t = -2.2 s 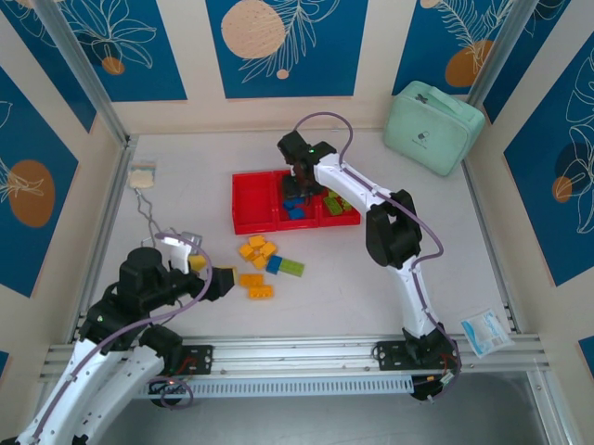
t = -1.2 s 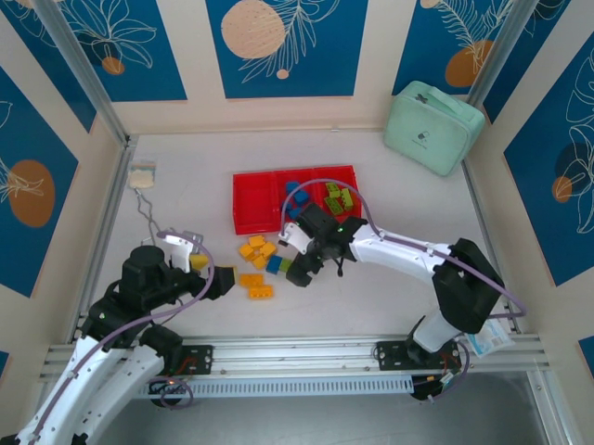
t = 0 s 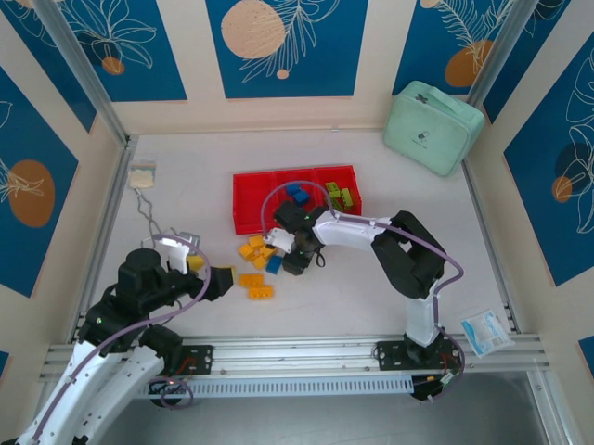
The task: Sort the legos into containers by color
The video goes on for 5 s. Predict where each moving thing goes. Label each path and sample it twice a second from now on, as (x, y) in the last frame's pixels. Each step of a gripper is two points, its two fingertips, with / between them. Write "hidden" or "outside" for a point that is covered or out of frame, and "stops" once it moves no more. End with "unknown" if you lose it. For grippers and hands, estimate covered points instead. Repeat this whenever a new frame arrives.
blue lego brick: (274, 264) (274, 264) (274, 264) (274, 264) (274, 264) (274, 264) (274, 264) (278, 264) (289, 262) (299, 260) (303, 260)
robot's right gripper: (294, 269)/(298, 259) (294, 269)/(297, 261) (302, 244)/(307, 237) (336, 174)/(344, 172) (333, 186)/(344, 184) (319, 194)/(350, 188) (295, 236)/(328, 232) (269, 255)/(302, 254) (273, 263)/(305, 257) (291, 257)/(322, 252) (291, 266)/(313, 255)

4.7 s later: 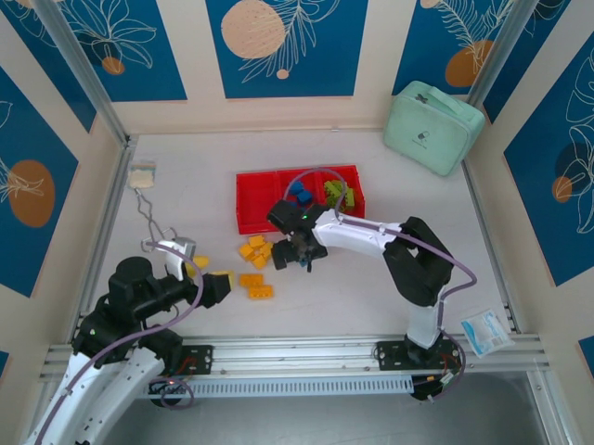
blue lego brick: (303, 260) (303, 260) (302, 260) hidden hidden hidden (288, 199) stops
robot's left gripper: (210, 259)/(233, 272) (210, 259)/(233, 272) (210, 259)/(234, 272) (210, 259)/(234, 272) (210, 259)/(233, 271) (209, 258)/(234, 269) (210, 264)/(239, 269) (233, 292)/(266, 299) (245, 289)/(279, 291) (241, 297)/(272, 296) (245, 296)/(270, 296)
robot's right gripper: (285, 262)/(313, 253) (294, 264)/(315, 253) (299, 260)/(309, 254) (299, 236)/(307, 231) (298, 191)/(306, 189) (288, 193)/(313, 187) (316, 215)/(349, 209) (338, 248)/(368, 249) (337, 252)/(367, 252) (339, 261)/(368, 261) (340, 266)/(369, 268)

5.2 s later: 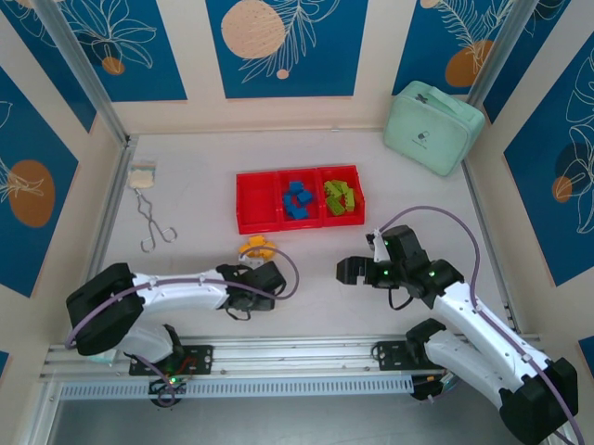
robot's left gripper: (245, 297)/(266, 297) (252, 294)/(271, 296) (252, 245)/(273, 247) (251, 192)/(271, 193) (252, 198)/(273, 199) (240, 204)/(269, 204) (225, 255)/(259, 255) (223, 266)/(257, 265) (240, 263)/(272, 265) (241, 275)/(269, 276) (243, 281)/(262, 281)
robot's right gripper: (340, 271)/(367, 274) (340, 273)/(367, 276) (343, 268)/(371, 273) (344, 272)/(372, 277) (337, 270)/(364, 274) (327, 267)/(352, 269) (313, 260)/(339, 262) (307, 263)/(335, 261) (332, 253)/(360, 254) (336, 257)/(364, 259) (338, 256)/(367, 258)

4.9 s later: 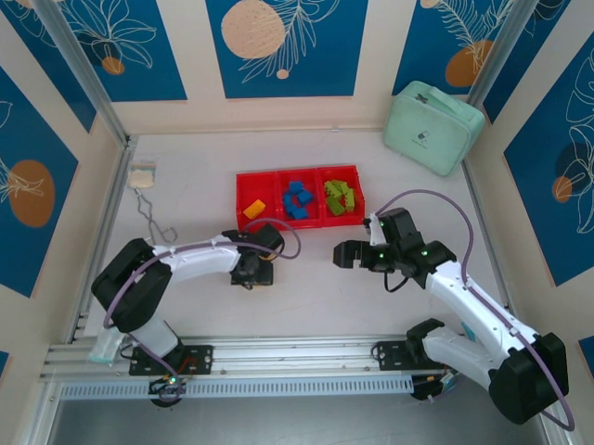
long orange lego brick: (251, 279) hidden hidden (260, 192) stops
robot's left gripper: (245, 279)/(264, 280) (231, 260)/(251, 259) (243, 194)/(263, 195) (250, 189)/(268, 188) (246, 188)/(274, 186) (236, 197)/(269, 194) (226, 245)/(255, 248) (239, 240)/(263, 246) (235, 251)/(254, 253) stops
robot's right gripper: (337, 256)/(366, 259) (351, 247)/(380, 252) (363, 248)/(392, 254) (365, 249)/(395, 254) (366, 250)/(395, 254) (365, 250)/(395, 255) (362, 249)/(391, 254) (361, 250)/(390, 255) (361, 250)/(390, 255) (359, 252)/(387, 258) (360, 253)/(387, 260)

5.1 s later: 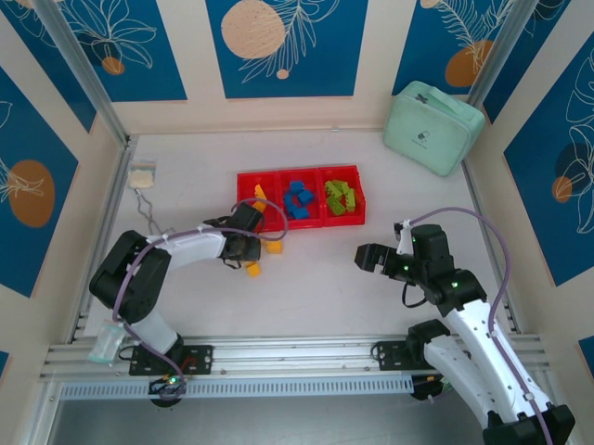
small orange lego brick: hidden hidden (259, 220) (270, 215) stops
robot's left gripper: (238, 251)/(253, 252) (238, 241)/(252, 240) (254, 202)/(268, 201) (250, 204)/(274, 203) (229, 247)/(259, 245) (235, 277)/(263, 274) (240, 274)/(260, 268) (243, 271)/(259, 266) (243, 269)/(252, 267) (256, 226)/(267, 225) (256, 198)/(274, 198)
robot's right gripper: (359, 253)/(387, 260) (356, 254)/(382, 259) (355, 256)/(380, 259) (353, 254)/(378, 256) (349, 251)/(373, 255) (342, 250)/(365, 256) (342, 250)/(365, 256) (342, 250)/(365, 257) (344, 251)/(368, 258) (346, 252)/(370, 260) (351, 256)/(376, 263)

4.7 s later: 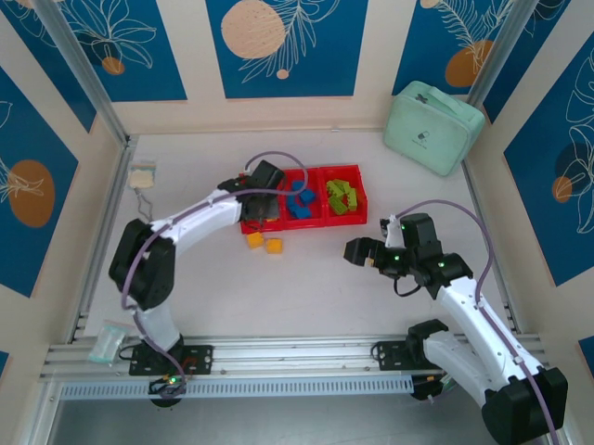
robot's left gripper: (258, 209)/(269, 208) (253, 197)/(275, 197) (233, 227)/(262, 223) (250, 257)/(282, 253) (268, 252)/(300, 249) (262, 249)/(292, 249) (265, 245)/(290, 246) (274, 245)/(290, 246) (271, 230)/(286, 230) (249, 187)/(263, 185) (250, 188)/(273, 186)
robot's right gripper: (346, 252)/(371, 261) (350, 256)/(375, 264) (344, 254)/(368, 264) (340, 257)/(364, 266) (345, 264)/(369, 273) stops

